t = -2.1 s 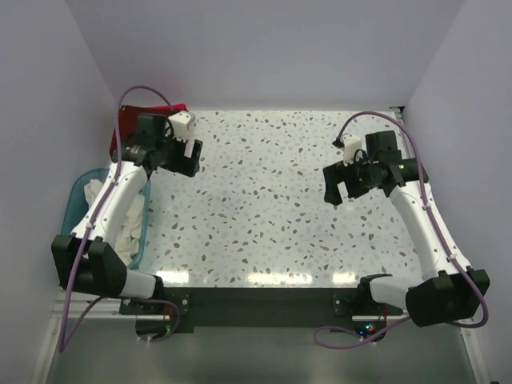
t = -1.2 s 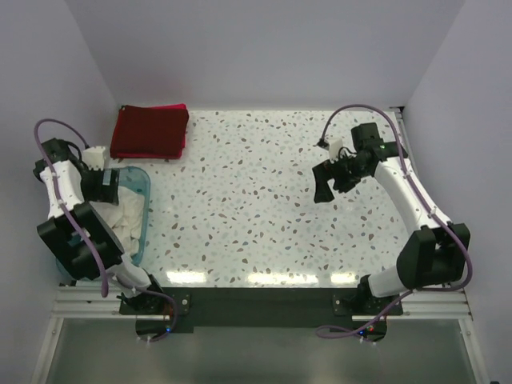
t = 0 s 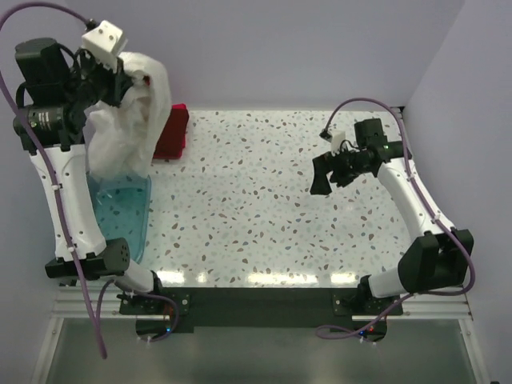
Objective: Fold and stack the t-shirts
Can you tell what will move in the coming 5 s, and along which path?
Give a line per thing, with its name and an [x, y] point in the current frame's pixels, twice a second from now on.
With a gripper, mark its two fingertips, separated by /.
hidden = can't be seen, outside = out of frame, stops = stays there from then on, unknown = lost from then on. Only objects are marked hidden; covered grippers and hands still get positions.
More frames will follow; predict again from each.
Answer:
white t-shirt with red print: [130, 118] [259, 115] [268, 146] [276, 176] [282, 197] [282, 197] [283, 196] [287, 187] [290, 177] stops
robot's left gripper: [128, 76]/[131, 78] [184, 59]/[205, 80] [193, 156]/[207, 171] [204, 187]/[217, 199] [184, 167]/[201, 174] [181, 170]/[199, 178] [192, 169]/[206, 179] [196, 171]/[207, 185] [188, 163]/[203, 172] [183, 177]/[196, 182] [193, 183]/[194, 183]
robot's right gripper: [311, 192]/[329, 181] [324, 181]/[347, 170] [334, 204]/[353, 192] [325, 227]/[338, 214] [329, 205]/[343, 190] [321, 211]/[333, 198] [322, 220]/[322, 220] [321, 145]/[322, 145] [310, 110]/[310, 110] [317, 110]/[317, 110] [323, 115]/[323, 115]

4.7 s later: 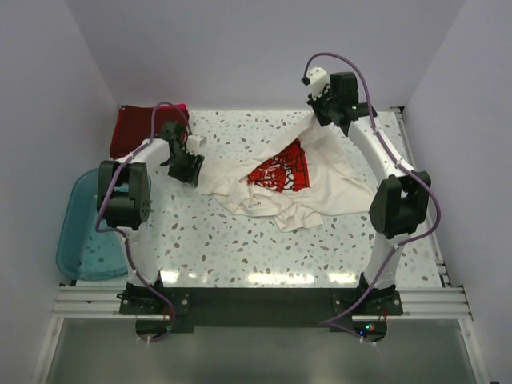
white t-shirt with red print: [291, 178] [293, 169] [297, 111] [294, 113] [283, 179] [282, 181] [281, 183] [288, 185] [294, 186] [285, 201] [282, 206]
robot's left gripper: [186, 181]/[197, 186] [202, 161]/[202, 161] [196, 15]/[196, 15] [180, 100]/[180, 100] [176, 165]/[176, 165] [169, 190]/[169, 190] [171, 213]/[171, 213] [200, 214]/[200, 229] [227, 164]/[230, 171] [206, 204]/[206, 205] [220, 144]/[226, 151]
robot's right gripper: [318, 114]/[318, 114] [339, 107]/[339, 107] [415, 17]/[415, 17] [383, 134]/[383, 133] [345, 192]/[356, 171] [335, 178]/[346, 171] [343, 186]/[351, 180] [381, 179]/[388, 174] [380, 168]/[388, 163] [380, 168]/[388, 163] [362, 163]/[367, 159]

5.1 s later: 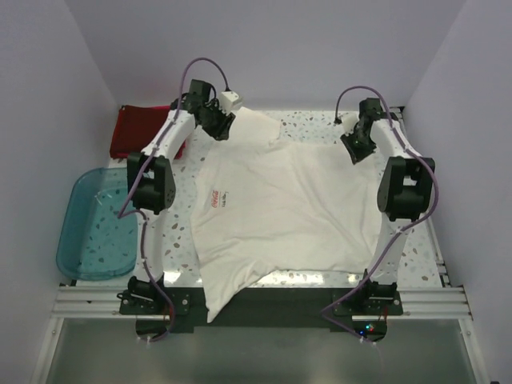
white t-shirt with red print: [282, 206] [282, 206] [282, 200] [282, 193] [282, 191] [282, 191] [285, 182] stops
robot's left gripper: [222, 132]/[229, 138] [221, 139]/[224, 142] [205, 127]/[211, 131] [219, 150]/[227, 167] [248, 274]/[235, 293] [254, 276]/[241, 290] [241, 246]/[241, 246] [191, 175]/[196, 186] [237, 203]/[236, 221] [234, 223]/[234, 231] [236, 222]/[235, 228]
robot's right gripper: [354, 163]/[358, 161] [357, 168]/[359, 167] [348, 141]/[352, 137] [353, 148]/[365, 138] [365, 226]/[372, 220] [367, 224]/[373, 218] [369, 221]/[376, 215] [371, 212]/[378, 207] [378, 223]/[384, 218] [377, 234]/[383, 229] [380, 233]/[386, 228]

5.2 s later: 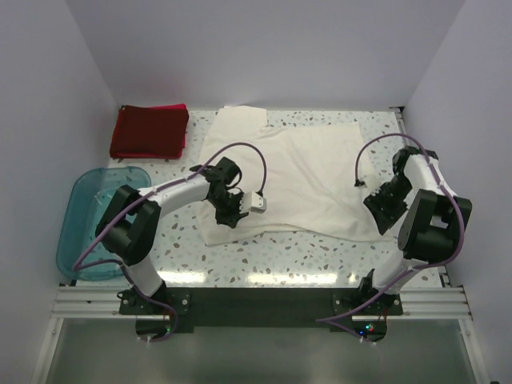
white t-shirt with red print: [286, 178] [285, 186] [283, 191] [283, 190] [282, 187] [280, 181] stops
robot's left gripper: [235, 226]/[235, 227] [275, 262]/[275, 263] [264, 228]/[263, 238] [212, 206]/[217, 211] [206, 179]/[212, 185] [209, 165]/[216, 172] [203, 163]/[211, 171] [207, 170]/[215, 183] [220, 209]/[223, 225] [217, 213]/[220, 229] [220, 233]/[221, 250]
robot's right gripper: [381, 233]/[387, 228] [387, 226]/[394, 221] [387, 226]/[391, 222] [371, 232]/[374, 229] [369, 204]/[374, 201] [349, 187]/[353, 185] [365, 184]/[369, 182] [368, 180]/[378, 173] [372, 235]/[376, 228] [373, 234]/[377, 225] [377, 226]/[377, 226]

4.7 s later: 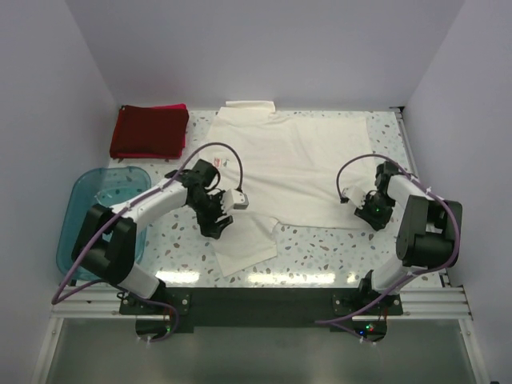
white t-shirt with red print: [283, 178] [283, 178] [284, 180] [285, 189] [287, 180] [288, 174] stops
robot's left gripper: [216, 222]/[219, 237] [222, 239]/[222, 255] [219, 243]/[219, 243] [213, 247]/[213, 247] [213, 199]/[213, 199] [218, 174]/[218, 174] [215, 177]/[216, 178] [189, 182]/[194, 188] [197, 195]/[205, 199] [200, 202]/[208, 207] [203, 205]/[209, 209]
robot's right gripper: [375, 229]/[377, 225] [377, 226]/[377, 226] [378, 230]/[378, 230] [387, 241]/[387, 241] [388, 213]/[388, 213] [384, 206]/[384, 206] [379, 205]/[379, 204] [388, 195]/[396, 190] [382, 210]/[392, 210] [380, 216]/[388, 218] [381, 222]/[382, 223]

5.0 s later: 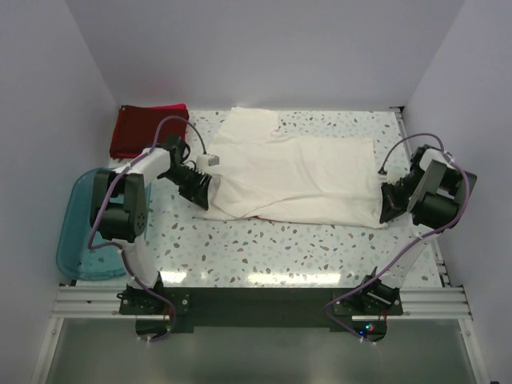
robot's left gripper: [204, 205]/[208, 208] [201, 204]/[207, 207] [204, 207]/[206, 208] [199, 203]/[199, 203] [195, 226]/[197, 227] [196, 201]/[201, 208] [212, 199]/[209, 218] [224, 200]/[216, 215] [234, 177]/[234, 178] [242, 153]/[242, 160] [222, 154]/[225, 159]
robot's right gripper: [381, 222]/[382, 222] [381, 222]/[382, 223] [382, 222]/[382, 222] [386, 220]/[386, 220] [384, 233]/[385, 233] [387, 213]/[392, 212] [367, 209]/[371, 209] [364, 217]/[366, 217] stops

